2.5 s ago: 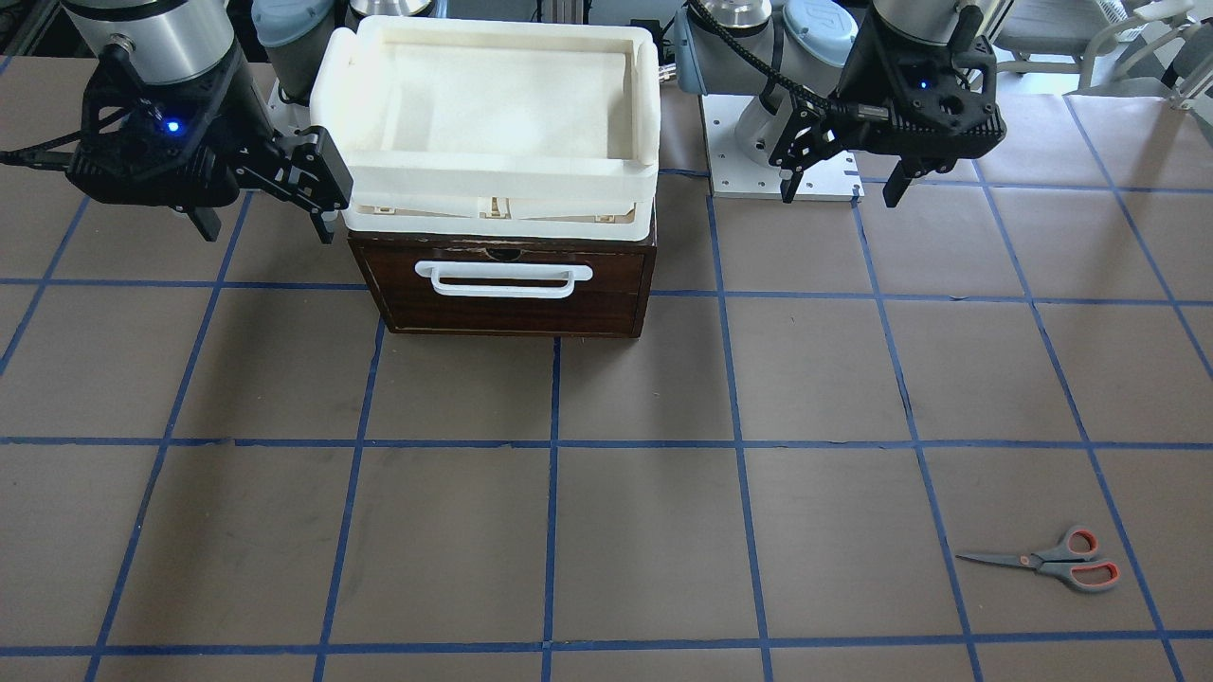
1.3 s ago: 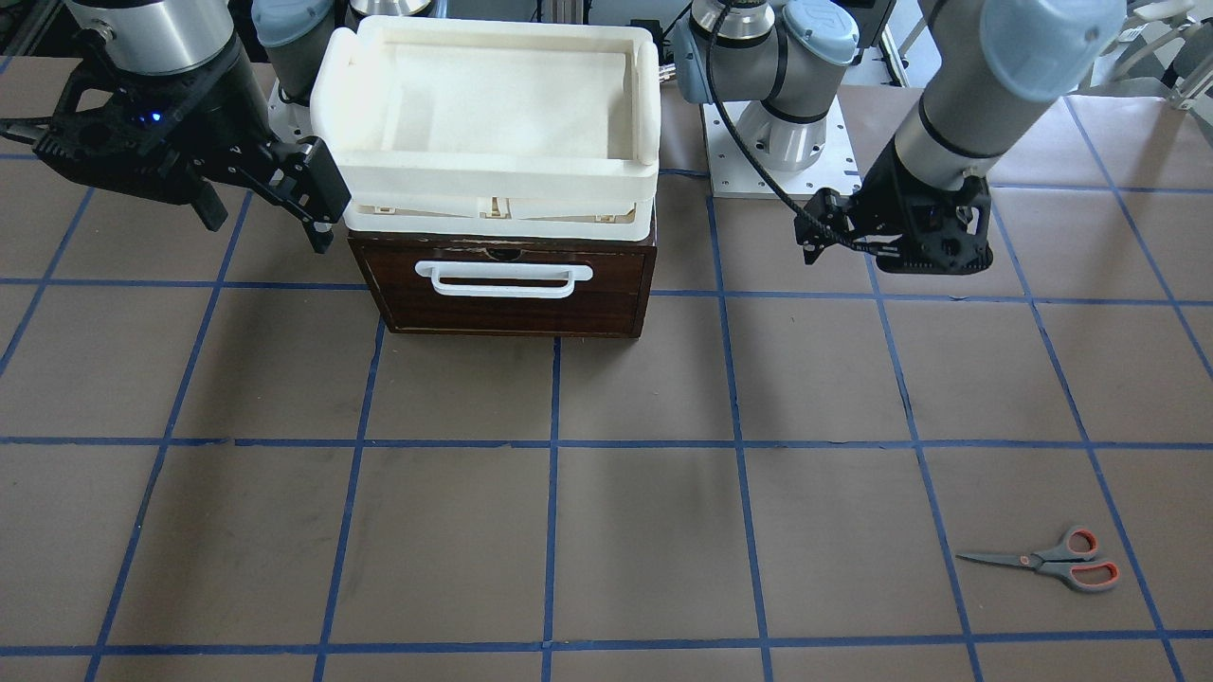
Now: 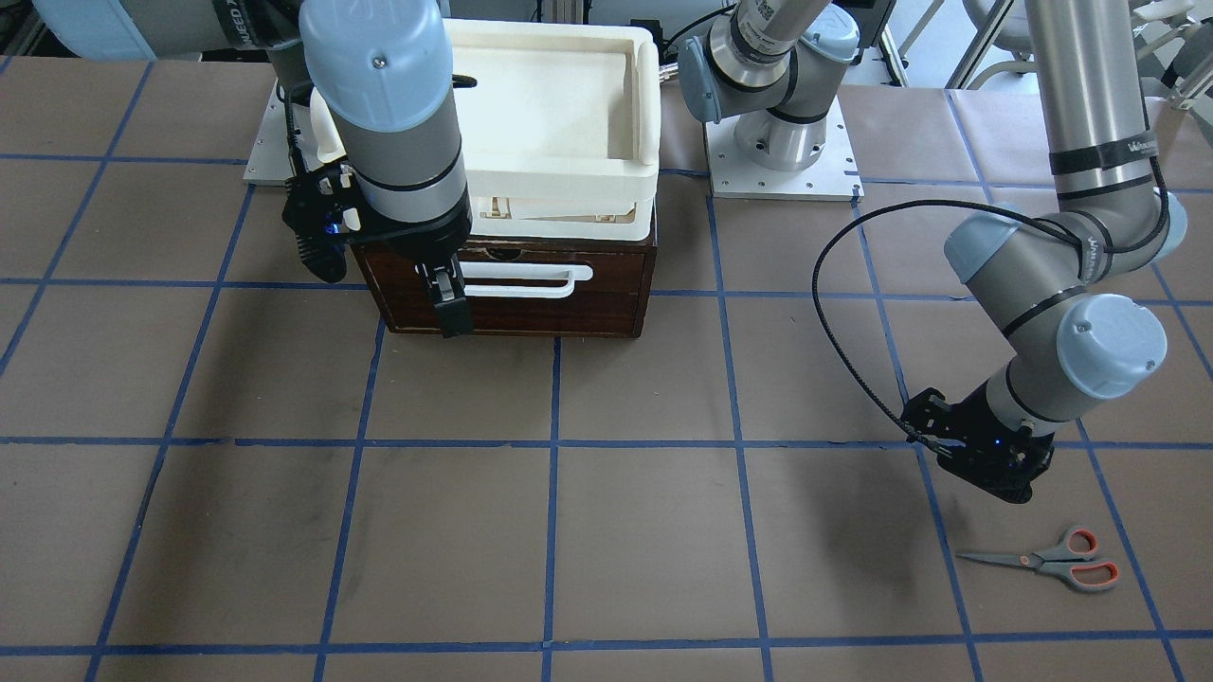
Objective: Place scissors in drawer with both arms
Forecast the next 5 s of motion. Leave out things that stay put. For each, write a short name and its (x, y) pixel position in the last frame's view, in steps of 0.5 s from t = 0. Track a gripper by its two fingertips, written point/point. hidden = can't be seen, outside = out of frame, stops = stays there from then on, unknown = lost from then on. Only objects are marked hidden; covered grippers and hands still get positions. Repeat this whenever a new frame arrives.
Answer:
scissors with orange-grey handles: (1054, 561) (1054, 561) (1054, 561) (1054, 561) (1054, 561) (1054, 561) (1053, 559) (1050, 554) (1045, 543) (1003, 469) (937, 355)
robot's left gripper: (977, 472)/(910, 439) (1022, 551)/(976, 486) (1037, 589)/(1009, 520) (1043, 599)/(1018, 530) (1040, 593)/(1017, 530) (1044, 588)/(1022, 528) (1035, 578)/(1020, 538) (1032, 571)/(1022, 545) (1029, 561)/(1017, 535) (997, 515)/(986, 486) (928, 405)/(921, 375)
robot's right gripper: (454, 324)/(432, 249) (490, 345)/(473, 271) (505, 357)/(492, 283) (514, 358)/(504, 285) stops

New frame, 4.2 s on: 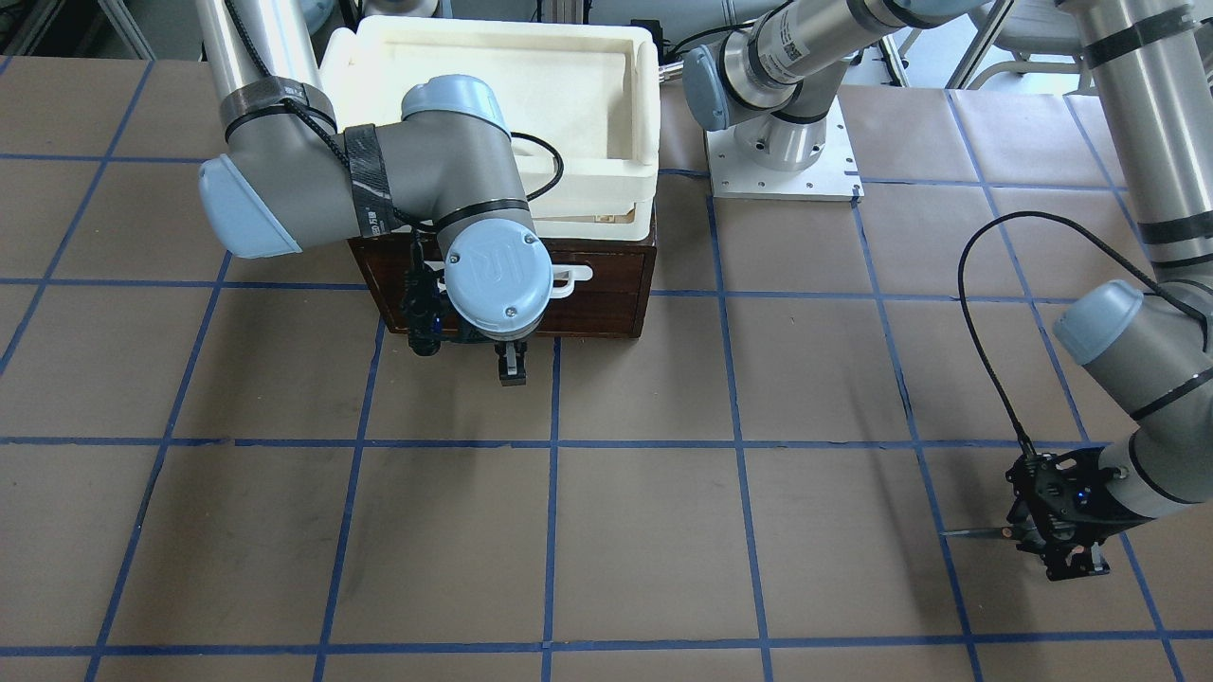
scissors with orange-grey handles: (1042, 538) (976, 424) (910, 310) (855, 224) (826, 190) stops
wooden drawer with white handle: (504, 261) (504, 261) (504, 261) (504, 261) (504, 264) (503, 270) (503, 276) (501, 283) (500, 290) (498, 298) (497, 306)
robot's left gripper: (1016, 549)/(1005, 522) (982, 481)/(972, 451) (887, 348)/(882, 318) (827, 237)/(825, 208) (804, 217)/(804, 189) (802, 219)/(802, 191) (801, 217)/(800, 189) (801, 226)/(800, 198) stops
robot's right gripper: (511, 356)/(507, 285) (512, 357)/(507, 287) (512, 358)/(506, 288) (511, 355)/(507, 285) (512, 358)/(506, 289) (518, 379)/(506, 310) (517, 394)/(503, 325) (517, 419)/(501, 348) (517, 434)/(500, 362) (514, 447)/(496, 375) (514, 458)/(496, 386)

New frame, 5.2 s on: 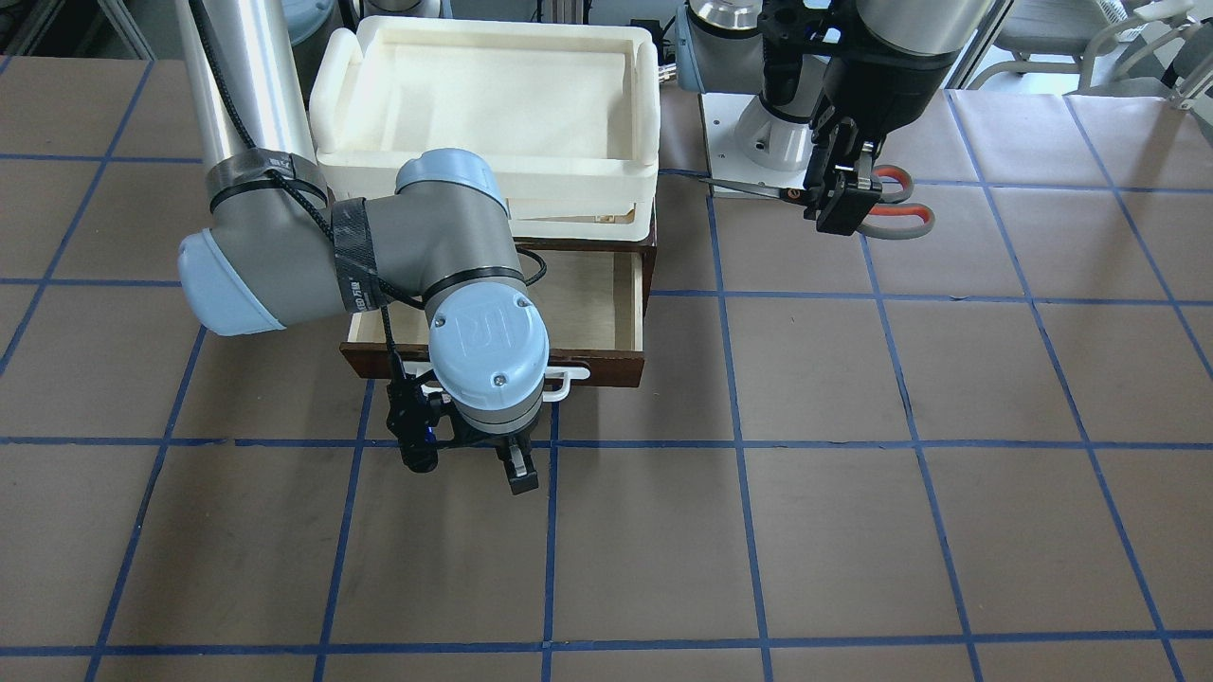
scissors with orange-grey handles: (828, 197) (833, 200) (837, 203) (841, 206) (836, 204) (830, 202) (788, 215) (694, 249) (599, 284) (541, 305) (523, 310)
robot's left gripper: (809, 227)/(807, 199) (814, 227)/(812, 199) (815, 231)/(812, 203) (815, 232)/(812, 204) (814, 229)/(811, 201) (811, 231)/(808, 202) (786, 231)/(784, 203) (691, 268)/(690, 240) (570, 313)/(572, 285) (517, 331)/(518, 304) (505, 328)/(507, 302)
robot's right gripper: (516, 464)/(496, 391) (520, 476)/(497, 403) (517, 487)/(493, 414) (518, 497)/(493, 424) (519, 499)/(493, 426) (510, 468)/(484, 392) (450, 431)/(414, 353) (351, 419)/(284, 359) (262, 425)/(168, 392) (205, 432)/(103, 406) (191, 407)/(86, 382)

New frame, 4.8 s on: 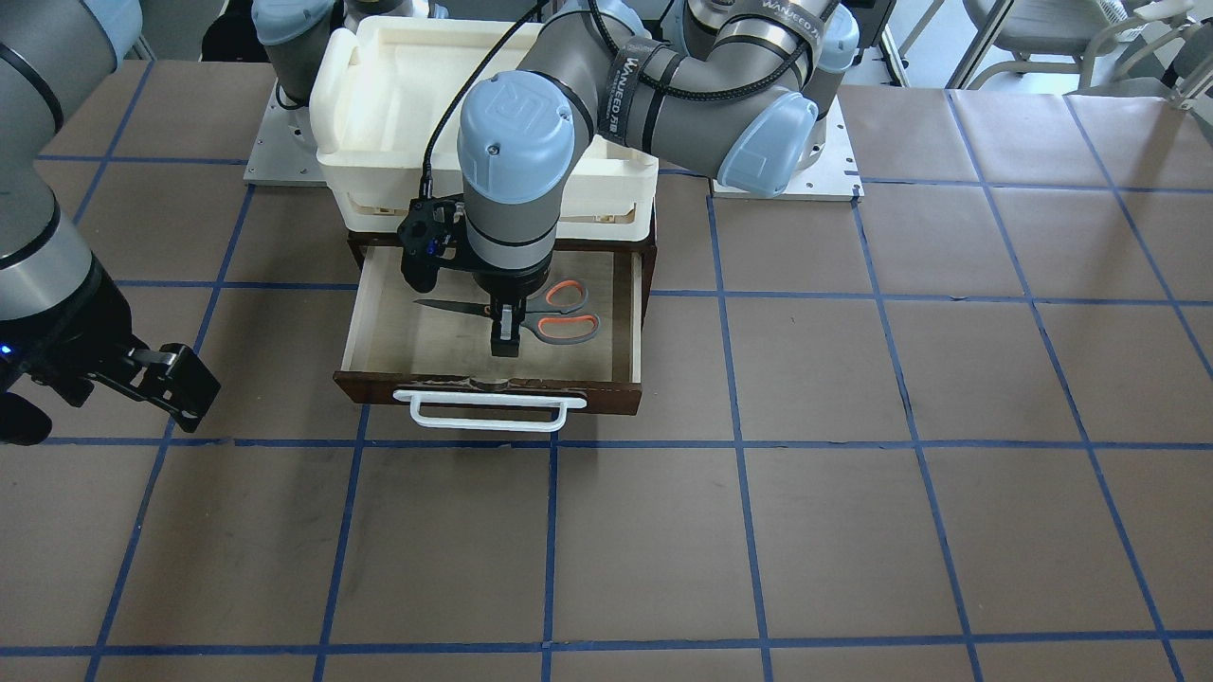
robot's left gripper: (507, 331)/(508, 304) (507, 324)/(509, 298) (509, 319)/(511, 293) (506, 328)/(510, 283) (507, 328)/(510, 266) (562, 315)/(546, 250) (685, 283)/(632, 223) (816, 224)/(720, 196) (869, 192)/(764, 180) (880, 164)/(779, 154) (878, 159)/(778, 149)
robot's right gripper: (191, 423)/(86, 399) (196, 395)/(92, 370) (203, 390)/(99, 367) (263, 366)/(160, 353) (319, 330)/(213, 322) (320, 324)/(214, 316) (320, 318)/(215, 309) (319, 306)/(214, 297) stops

